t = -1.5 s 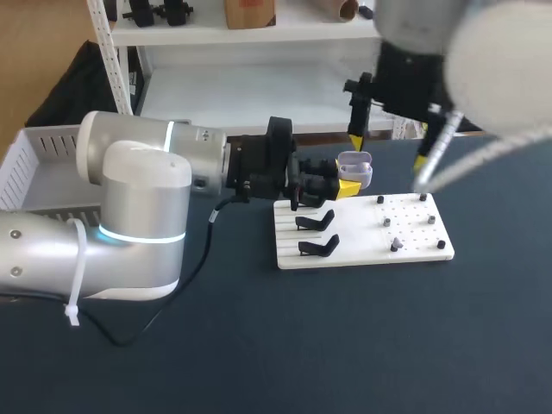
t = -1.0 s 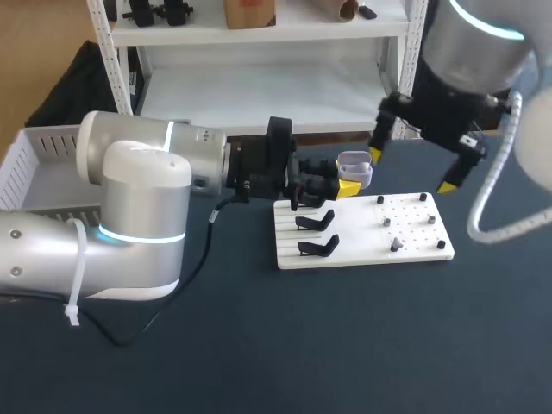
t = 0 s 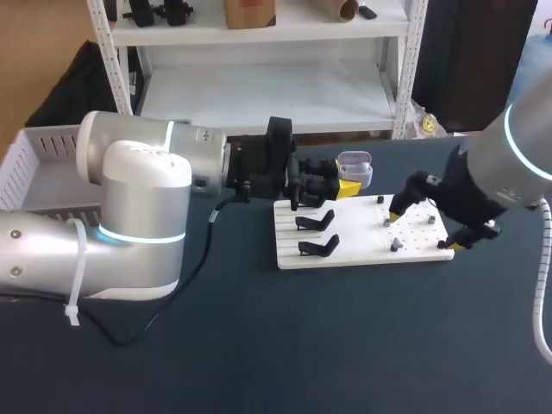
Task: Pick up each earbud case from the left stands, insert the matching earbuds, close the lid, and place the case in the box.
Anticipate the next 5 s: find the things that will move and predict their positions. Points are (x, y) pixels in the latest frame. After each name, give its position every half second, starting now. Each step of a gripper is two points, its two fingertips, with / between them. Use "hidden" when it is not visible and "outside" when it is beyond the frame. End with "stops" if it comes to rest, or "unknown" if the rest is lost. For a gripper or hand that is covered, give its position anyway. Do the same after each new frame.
robot's right gripper: (397, 220)/(447, 244) (401, 222)/(450, 246) (387, 237)/(438, 257) (397, 247)/(427, 257) (391, 246)/(420, 255) (383, 245)/(418, 256) (383, 247)/(410, 256) (384, 248)/(412, 257) (386, 248)/(410, 256) stops

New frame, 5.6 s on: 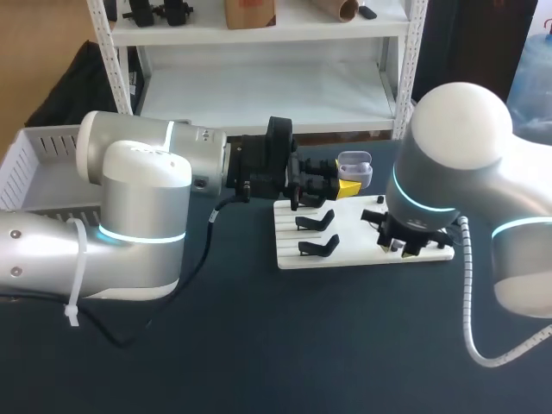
lavender earbud: (397, 243) (397, 243) (400, 241) (427, 227) (435, 204) (416, 183) (385, 173) (369, 171) (362, 174) (358, 171) (351, 165)
robot's right gripper: (391, 248)/(405, 253) (393, 250)/(402, 252) (397, 245)/(406, 248) (420, 232)/(430, 235) (433, 208)/(443, 208) (412, 182)/(421, 180) (378, 173)/(386, 170) (357, 169)/(366, 166) (361, 172)/(369, 169) (349, 172)/(358, 168) (346, 162)/(355, 158)

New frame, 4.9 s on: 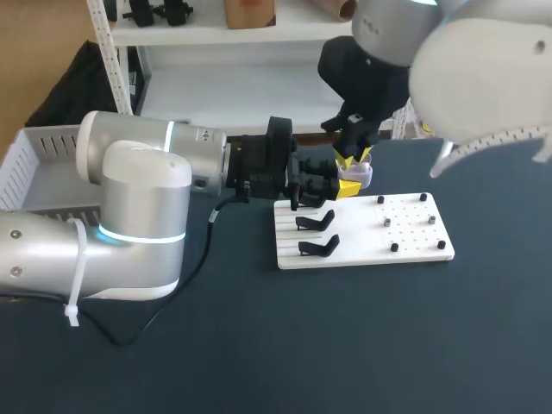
robot's right gripper: (348, 163)/(356, 159) (347, 164)/(355, 159) (349, 167)/(357, 163) (349, 167)/(357, 163) (348, 170)/(356, 166) (347, 174)/(357, 168) (342, 173)/(357, 164) (341, 169)/(355, 160) (338, 135)/(356, 128) (350, 149)/(367, 143) (360, 150)/(377, 144)

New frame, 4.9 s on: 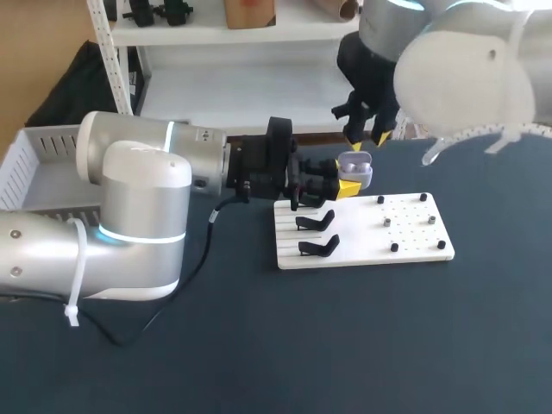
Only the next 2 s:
lavender earbud case: (354, 171) (354, 174) (352, 168) (289, 156) (201, 142)
robot's left gripper: (356, 176)/(358, 186) (356, 176)/(358, 186) (353, 169)/(355, 179) (288, 157)/(291, 167) (201, 142)/(204, 152)
robot's right gripper: (358, 148)/(376, 142) (365, 141)/(384, 135) (395, 168)/(416, 166) (397, 178)/(422, 178) (385, 182)/(433, 182)

